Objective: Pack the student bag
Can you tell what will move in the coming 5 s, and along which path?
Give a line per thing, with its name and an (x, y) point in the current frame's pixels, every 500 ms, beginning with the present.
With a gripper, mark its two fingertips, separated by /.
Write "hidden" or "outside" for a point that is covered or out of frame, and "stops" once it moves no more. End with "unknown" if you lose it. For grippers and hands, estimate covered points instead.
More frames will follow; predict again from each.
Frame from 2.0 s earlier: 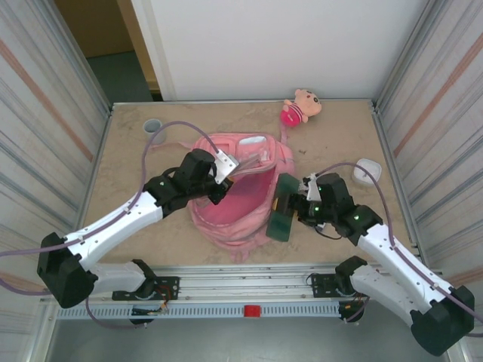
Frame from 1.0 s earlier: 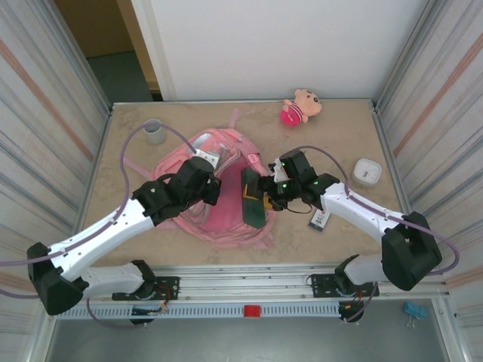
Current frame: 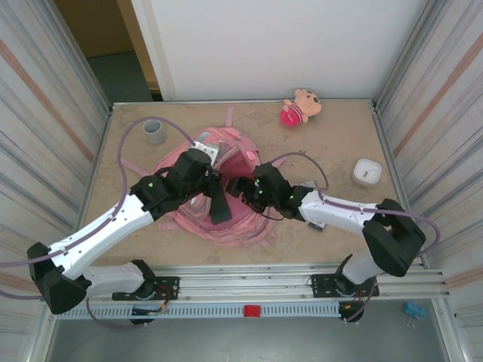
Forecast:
black and white eraser: (319, 219) (319, 219) (319, 219) hidden (319, 219) (319, 219) (311, 210) (301, 198) (274, 189) (225, 209) (213, 214)
robot's right gripper: (227, 189)/(242, 200) (223, 209)/(232, 216) (202, 202)/(207, 206) (217, 199)/(225, 205) (294, 189)/(311, 199) (312, 219)/(331, 231) (309, 218)/(326, 227) (311, 216)/(324, 223) (269, 196)/(282, 198) (224, 192)/(234, 195) (220, 210)/(232, 213)

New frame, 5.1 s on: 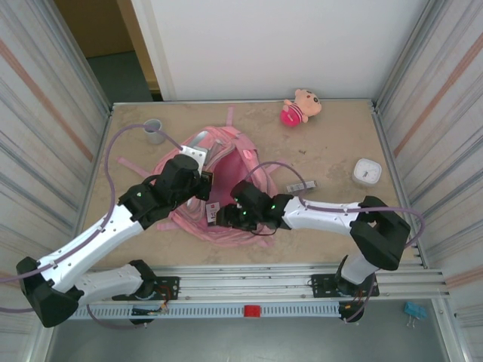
pink backpack: (217, 186) (217, 186) (217, 187) (217, 188) (217, 189) (217, 189) (217, 189) (217, 189) (221, 187) (226, 187) (228, 187)
robot's left gripper: (207, 170)/(208, 171) (207, 171)/(208, 171) (207, 171)/(208, 171) (214, 175)/(215, 176) (244, 200)/(252, 203) (239, 193)/(257, 200) (196, 189)/(217, 190) (184, 199)/(204, 194) (178, 203)/(198, 198) (179, 206)/(193, 200) (189, 203)/(198, 199)
robot's right gripper: (218, 221)/(230, 223) (211, 224)/(218, 225) (208, 192)/(214, 195) (236, 186)/(246, 190) (262, 193)/(274, 197) (266, 193)/(282, 192) (255, 220)/(259, 198) (247, 236)/(241, 218) (248, 221)/(248, 220) (266, 213)/(266, 212) (266, 213)/(266, 212)

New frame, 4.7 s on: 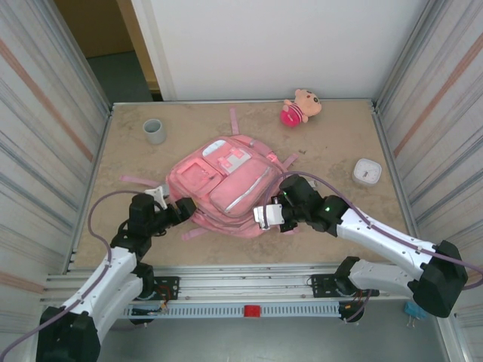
robot's left gripper: (185, 205)/(195, 200) (191, 205)/(199, 202) (193, 204)/(194, 204) (190, 209)/(196, 207) (193, 209)/(197, 207) (195, 210)/(197, 209) (208, 210)/(209, 210) (228, 217)/(229, 217) stops
robot's right gripper: (267, 213)/(266, 212) (266, 213)/(266, 212) (267, 212)/(267, 211) (266, 210)/(266, 209) (266, 210)/(266, 209) (266, 209)/(266, 208) (264, 206)/(264, 205) (266, 200)/(266, 199) (261, 196)/(274, 186) (255, 199)/(271, 207) (256, 197)/(273, 208)

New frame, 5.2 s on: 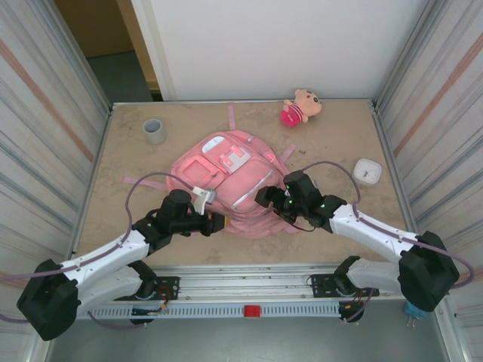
robot's left gripper: (229, 217)/(229, 217) (232, 219)/(232, 220) (250, 221)/(253, 223) (231, 199)/(241, 215) (232, 209)/(236, 225) (235, 212)/(238, 228) (227, 209)/(233, 230) (233, 211)/(235, 216) stops
robot's right gripper: (258, 199)/(274, 210) (257, 193)/(260, 196) (252, 189)/(254, 191) (252, 192)/(255, 193) (252, 195)/(255, 196) (255, 195)/(257, 196) (254, 194)/(257, 196) (252, 196)/(257, 198) (261, 212)/(272, 211) (244, 231)/(255, 228) (248, 222)/(251, 221)

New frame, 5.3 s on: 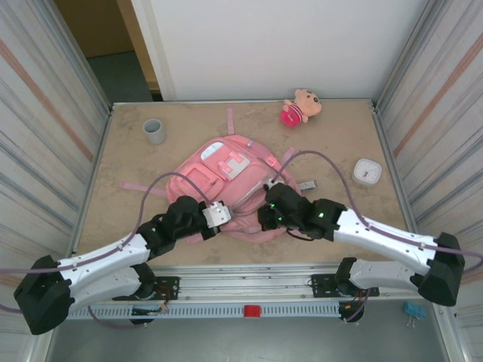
pink backpack: (232, 188) (230, 190) (230, 191) (231, 191) (231, 192) (230, 192) (230, 192) (222, 193) stops
slim grey and white case: (301, 186) (301, 186) (300, 187) (298, 187) (297, 188) (297, 188) (296, 188) (291, 196) hidden hidden hidden
robot's left gripper: (229, 210)/(230, 212) (212, 198)/(226, 212) (179, 205)/(196, 201) (184, 197)/(199, 189) (184, 178)/(198, 167) (198, 216)/(204, 206) (204, 213)/(204, 213) (182, 208)/(182, 207) (172, 196)/(184, 192) (219, 204)/(228, 218) (242, 207)/(245, 218)
robot's right gripper: (260, 214)/(262, 214) (268, 216)/(269, 216) (262, 226)/(263, 226) (238, 238)/(239, 237) (218, 231)/(218, 231) (217, 230)/(218, 230) (218, 229)/(218, 229) (253, 218)/(254, 217) stops

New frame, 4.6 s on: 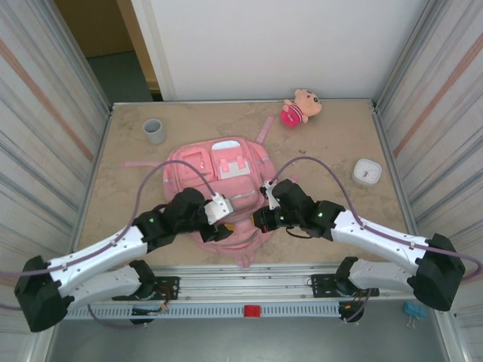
pink backpack: (221, 193) (221, 193) (221, 197) (221, 200) (221, 201) (222, 203) (224, 205) (225, 207) (225, 207) (225, 207) (222, 202)
robot's left gripper: (227, 208)/(234, 224) (243, 210)/(245, 217) (233, 218)/(233, 219) (240, 205)/(245, 228) (249, 212)/(251, 219) (243, 221)/(244, 224) (242, 221)/(242, 224) (231, 207)/(235, 227) (218, 213)/(221, 235) (217, 213)/(219, 226) (208, 202)/(208, 203)
robot's right gripper: (253, 219)/(253, 219) (253, 219)/(254, 219) (267, 210)/(268, 210) (266, 210)/(266, 210) (266, 211)/(267, 211) (270, 204)/(271, 205) (269, 193)/(270, 193) (278, 176)/(289, 177) (271, 204)/(283, 202) (265, 217)/(277, 215) (270, 200)/(282, 199)

